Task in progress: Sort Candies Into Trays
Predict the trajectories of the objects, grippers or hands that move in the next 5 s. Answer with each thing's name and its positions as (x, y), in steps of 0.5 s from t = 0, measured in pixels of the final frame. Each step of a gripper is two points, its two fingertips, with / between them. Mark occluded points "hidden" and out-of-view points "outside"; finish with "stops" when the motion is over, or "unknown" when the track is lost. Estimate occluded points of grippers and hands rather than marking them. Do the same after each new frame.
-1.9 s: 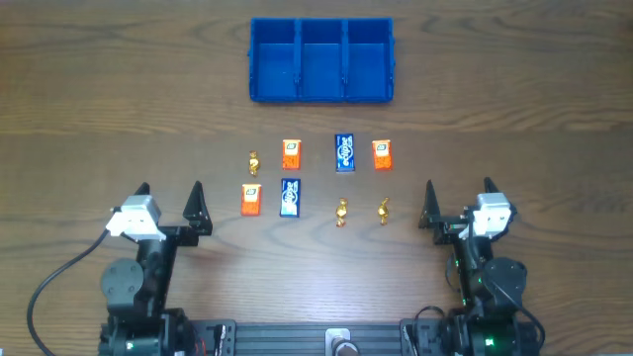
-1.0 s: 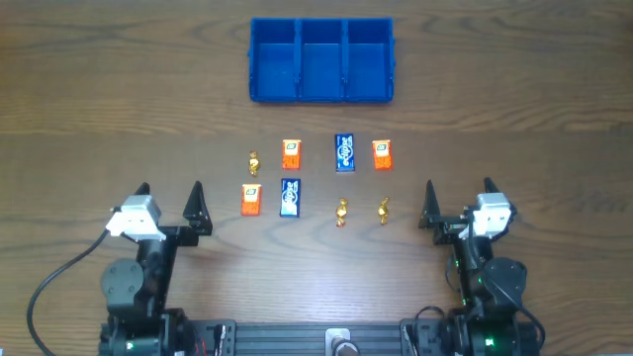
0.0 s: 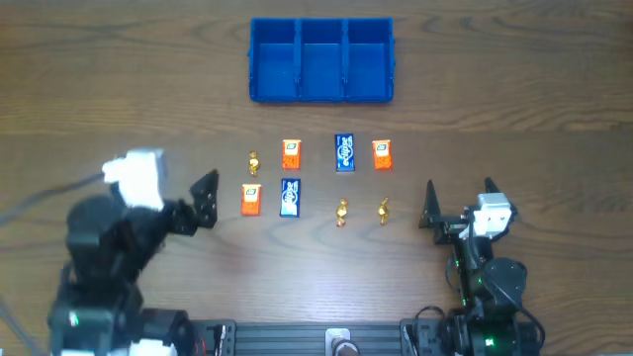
orange Tic Tac box: (251, 200) (251, 200) (251, 200) hidden hidden (268, 62) (268, 75) stops
orange Tic Tac box: (291, 154) (291, 154) (291, 154) (291, 154) (291, 154) (291, 154) (291, 154) hidden hidden hidden (285, 80)
robot's left gripper: (168, 158)/(221, 169) (232, 184)/(275, 187) (241, 193)/(271, 195) (252, 192)/(267, 193) (271, 23)/(289, 22) (255, 34)/(297, 33) (285, 149)/(326, 152) (288, 156)/(312, 156) (298, 105)/(313, 104) (265, 44)/(280, 43) (304, 45)/(345, 46)

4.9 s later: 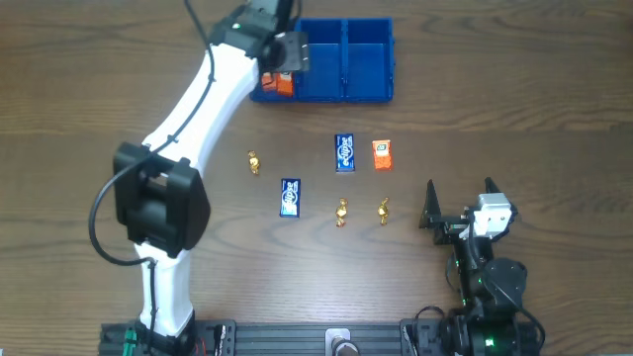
orange Tic Tac box: (382, 154) (382, 154) (382, 154) (348, 128) (315, 102) (282, 75) stops
robot's left gripper: (266, 49)/(305, 48) (381, 144)/(417, 147) (383, 152)/(404, 152) (374, 125)/(390, 125) (270, 51)/(286, 49) (195, 14)/(252, 7) (131, 159)/(188, 159) (155, 178)/(206, 180) stops
robot's right gripper: (431, 182)/(484, 179) (431, 182)/(484, 179) (431, 182)/(484, 179) (431, 182)/(484, 179) (431, 182)/(484, 179) (431, 182)/(484, 179) (431, 182)/(485, 179) (431, 182)/(485, 179) (439, 176)/(490, 177) (366, 137)/(416, 134) (266, 203)/(311, 201)

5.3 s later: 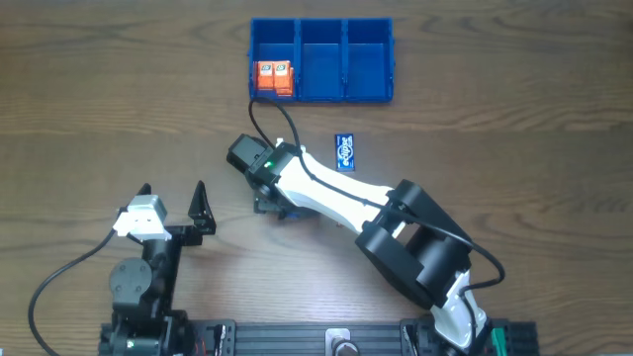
blue Eclipse gum pack: (290, 198) hidden hidden hidden (325, 70) (325, 70) (325, 70) hidden (326, 68) stops
blue Eclipse gum pack: (344, 152) (344, 152) (344, 152) (344, 152) (344, 152) (341, 152) hidden (311, 77) stops
robot's right gripper: (273, 203)/(308, 205) (295, 202)/(307, 203) (318, 30)/(332, 31) (305, 57)/(347, 55) (322, 150)/(362, 147) (334, 149)/(347, 149) (316, 24)/(332, 26) (309, 40)/(333, 41) (235, 128)/(264, 122) (246, 161)/(266, 159) (248, 164)/(261, 163)

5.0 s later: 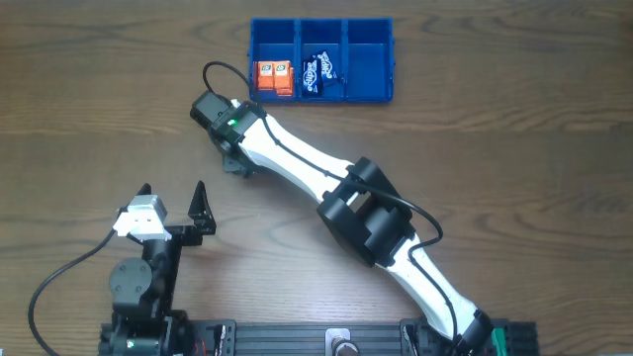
gold-wrapped candy: hidden hidden (341, 213) (341, 213) (341, 213) (341, 213) (341, 213) (340, 214) hidden (354, 82) (354, 82)
robot's right gripper: (248, 164)/(261, 163) (254, 161)/(261, 161) (365, 30)/(374, 31) (358, 55)/(377, 56) (323, 185)/(345, 183) (327, 213)/(348, 214) (332, 209)/(349, 210) (340, 207)/(347, 208) (370, 37)/(378, 38) (364, 61)/(396, 63) (367, 208)/(398, 210)

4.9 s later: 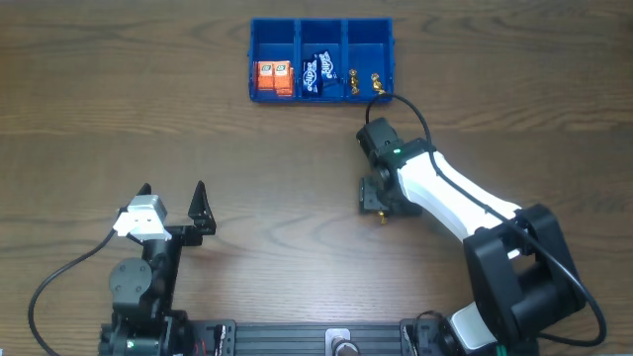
gold-wrapped candy: (384, 211) (384, 211) hidden hidden hidden (369, 57) stops
robot's right gripper: (369, 204)/(400, 205) (366, 211)/(394, 214) (374, 209)/(391, 211) (379, 208)/(386, 209) (379, 32)/(388, 32) (363, 35)/(385, 36) (426, 66)/(483, 72) (461, 165)/(515, 175) (440, 180)/(495, 180) stops

